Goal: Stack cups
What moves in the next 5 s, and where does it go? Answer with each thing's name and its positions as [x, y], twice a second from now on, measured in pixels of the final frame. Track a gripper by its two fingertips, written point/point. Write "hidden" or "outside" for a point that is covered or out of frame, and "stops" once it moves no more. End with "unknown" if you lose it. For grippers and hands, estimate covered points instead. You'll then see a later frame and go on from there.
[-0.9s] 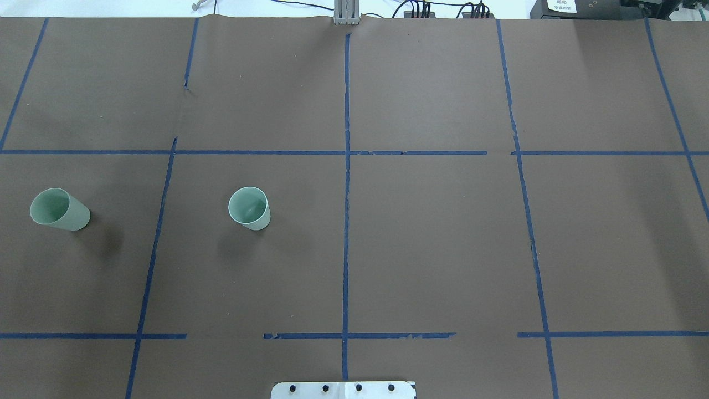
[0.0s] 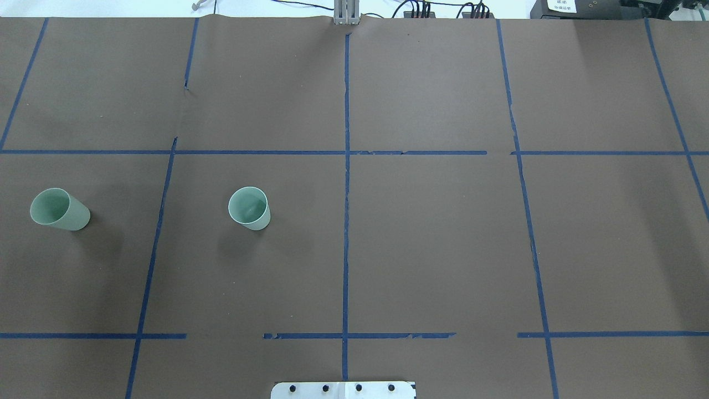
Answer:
mint green cup: [60, 209] [60, 209] [60, 209] [64, 202] [69, 193] [82, 181] [151, 150] [216, 175] [236, 184] [241, 191] [247, 205]
robot's left gripper: outside outside outside/[40, 189] [17, 202]/[52, 202] [38, 203]/[39, 203] [53, 176]/[54, 176] [122, 144]/[123, 143] [193, 178]/[194, 178] [215, 190]/[217, 189] [219, 195]/[220, 195] [215, 200]/[225, 196]

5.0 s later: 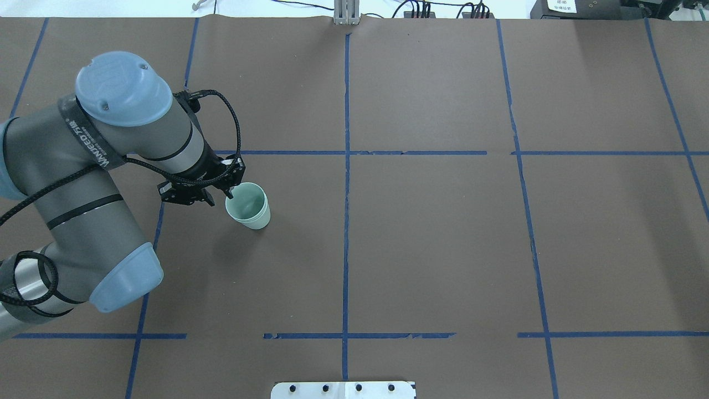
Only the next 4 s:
robot's left gripper: [215, 200]/[225, 196] [189, 199]/[235, 184] [114, 182]/[162, 179] outside outside outside outside outside outside

